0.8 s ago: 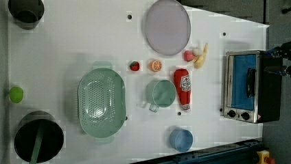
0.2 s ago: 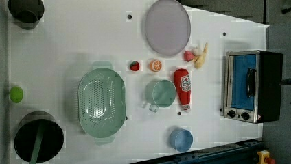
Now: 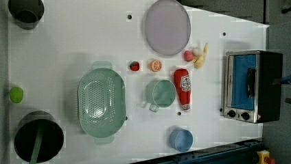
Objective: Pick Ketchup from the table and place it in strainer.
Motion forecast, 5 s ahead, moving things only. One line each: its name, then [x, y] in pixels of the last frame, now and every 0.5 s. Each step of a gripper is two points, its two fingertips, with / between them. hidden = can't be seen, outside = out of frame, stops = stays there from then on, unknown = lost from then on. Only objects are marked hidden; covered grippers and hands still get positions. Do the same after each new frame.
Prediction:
red ketchup bottle: [183, 88] [183, 88] [183, 88] [183, 88] [183, 88] [182, 87] [194, 86] [210, 77] [192, 78] [138, 91] [98, 101]
robot gripper: [272, 83]/[284, 91] [229, 89]/[244, 95] [203, 87]/[215, 89] [188, 85]/[199, 85] [181, 87]/[191, 87] [179, 90]/[187, 89] [188, 89]/[196, 89] [201, 83]/[208, 84] [182, 85]/[190, 86] [130, 96]/[138, 97] [92, 103]/[103, 103]

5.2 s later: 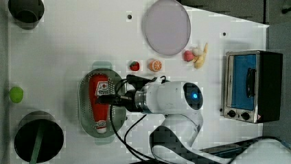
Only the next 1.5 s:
robot gripper: [95, 101]/[108, 100] [136, 98]/[148, 99] [200, 92]/[214, 95] [248, 63]/[259, 84]

